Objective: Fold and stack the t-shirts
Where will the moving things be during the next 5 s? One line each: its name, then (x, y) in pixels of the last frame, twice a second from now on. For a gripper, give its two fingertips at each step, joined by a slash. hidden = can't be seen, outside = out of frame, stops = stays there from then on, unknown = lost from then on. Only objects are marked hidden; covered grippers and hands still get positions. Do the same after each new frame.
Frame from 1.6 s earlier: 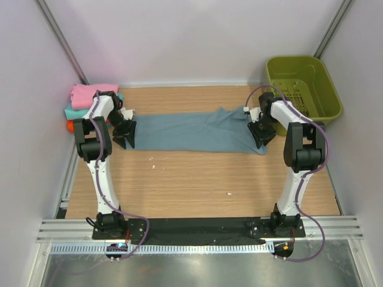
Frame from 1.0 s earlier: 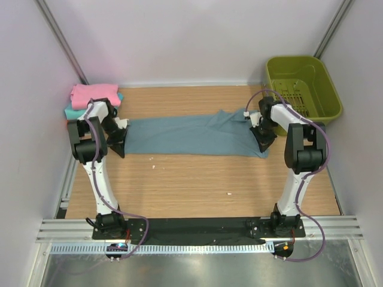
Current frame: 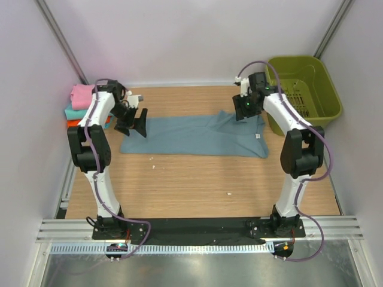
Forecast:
blue-grey t-shirt: (197, 135) (197, 135) (195, 132) (194, 130) (194, 130) (194, 130) (194, 131) (191, 136) (186, 132) stops
robot's left gripper: (131, 135)/(146, 136) (137, 147)/(152, 147) (136, 150)/(152, 150) (142, 169)/(158, 177) (136, 151)/(150, 165) (135, 162)/(145, 174) (137, 171)/(142, 176) (147, 189)/(148, 191) (168, 198)/(169, 200) (157, 168)/(163, 181) (142, 171)/(149, 182)
robot's right gripper: (237, 120)/(246, 117) (230, 130)/(239, 128) (227, 122)/(236, 119) (218, 104)/(229, 101) (227, 99)/(242, 98) (228, 120)/(242, 121) (231, 120)/(245, 120) (227, 119)/(240, 118) (217, 109)/(229, 107) stops

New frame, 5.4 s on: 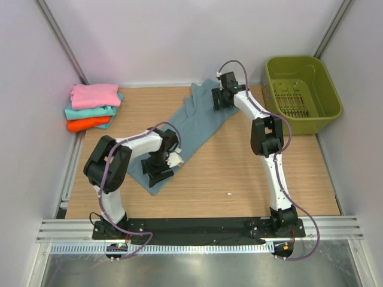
blue-grey t-shirt: (185, 134) (192, 139) (197, 145) (199, 147) (200, 147) (200, 147) (200, 147) (200, 147) (199, 145) (198, 132) (196, 119)
robot's left gripper: (146, 175)/(152, 187) (168, 188)/(171, 201) (192, 197)/(195, 210) (202, 199)/(205, 214) (199, 146)/(211, 166) (165, 184)/(182, 181) (168, 204)/(182, 195) (178, 202)/(186, 196) (183, 199)/(183, 199) (181, 166)/(181, 166) (178, 128)/(178, 128)
robot's right gripper: (218, 109)/(231, 106) (215, 107)/(228, 104) (205, 106)/(218, 102) (203, 98)/(217, 94) (228, 82)/(243, 84) (224, 189)/(237, 199) (218, 194)/(231, 204) (217, 199)/(227, 207) (222, 202)/(222, 202) (222, 168)/(222, 168) (217, 127)/(217, 127)

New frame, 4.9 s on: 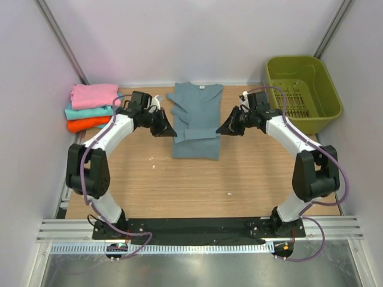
blue-grey t-shirt: (196, 121) (196, 117) (196, 116) (196, 116) (196, 116) (197, 117) (201, 125) (199, 129) (197, 128) stops
robot's left gripper: (176, 135)/(176, 135) (179, 111)/(179, 111) (166, 115)/(177, 108) (167, 150)/(176, 140) (171, 148)/(179, 139) (180, 147)/(181, 146) (187, 149)/(187, 149) (181, 146)/(182, 146) (174, 112)/(180, 109) (154, 117)/(165, 111) (159, 129)/(167, 119)
robot's right gripper: (218, 132)/(218, 132) (215, 111)/(216, 111) (220, 112)/(227, 117) (216, 147)/(222, 154) (213, 144)/(219, 150) (215, 145)/(216, 146) (222, 148)/(222, 148) (225, 140)/(225, 140) (215, 106)/(219, 109) (214, 103)/(222, 108) (204, 122)/(213, 127)

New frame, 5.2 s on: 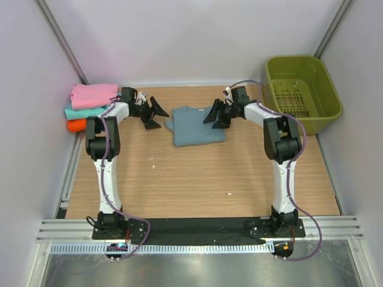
blue-grey t-shirt: (197, 126) (197, 126) (183, 122) (150, 115) (127, 104) (111, 84) (85, 77) (78, 89) (73, 99) stops
robot's left gripper: (162, 126)/(169, 116) (183, 126)/(186, 121) (179, 121)/(179, 121) (134, 104)/(134, 104) (122, 93)/(122, 93) (108, 73)/(108, 73) (76, 66)/(77, 66) (77, 61)/(98, 70) (107, 70)/(122, 81) (114, 88)/(122, 95) (90, 91)/(98, 98)
robot's right gripper: (204, 123)/(212, 127) (204, 123)/(212, 127) (221, 109)/(231, 113) (247, 120)/(263, 122) (256, 133)/(271, 139) (258, 138)/(272, 144) (259, 141)/(272, 148) (261, 146)/(273, 154) (261, 148)/(273, 156) (263, 141)/(275, 149) (265, 142)/(277, 151)

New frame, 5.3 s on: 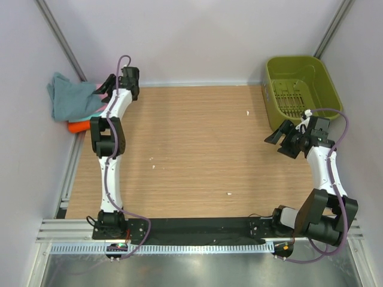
robot's left gripper: (95, 93)/(102, 100) (99, 98)/(106, 105) (102, 100)/(104, 102) (103, 103)/(103, 103) (105, 102)/(105, 102) (105, 101)/(111, 107) (102, 103)/(107, 108) (100, 105)/(105, 110) (101, 103)/(107, 109) (97, 99)/(103, 104) (97, 102)/(102, 106)

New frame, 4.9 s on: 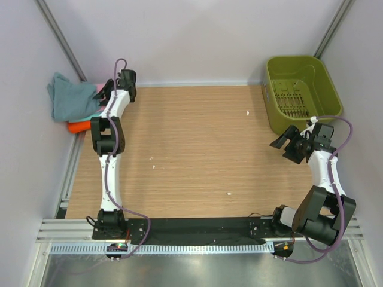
blue-grey t-shirt: (73, 99) (73, 99) (73, 99) (74, 99) (82, 105) (85, 108) stops
robot's left gripper: (94, 99)/(99, 104) (99, 104)/(104, 108) (99, 100)/(103, 104) (103, 106)/(103, 106) (113, 103)/(113, 103) (110, 103)/(115, 107) (101, 97)/(119, 103) (80, 112)/(98, 115) (62, 119)/(79, 124) (54, 114)/(67, 123) (57, 93)/(67, 102)
robot's right gripper: (271, 144)/(283, 154) (271, 146)/(283, 156) (271, 146)/(283, 156) (272, 147)/(284, 157) (272, 150)/(283, 160) (271, 152)/(283, 162) (272, 152)/(283, 162) (272, 152)/(284, 162) (272, 152)/(284, 162) (273, 153)/(284, 163) (276, 153)/(288, 163)

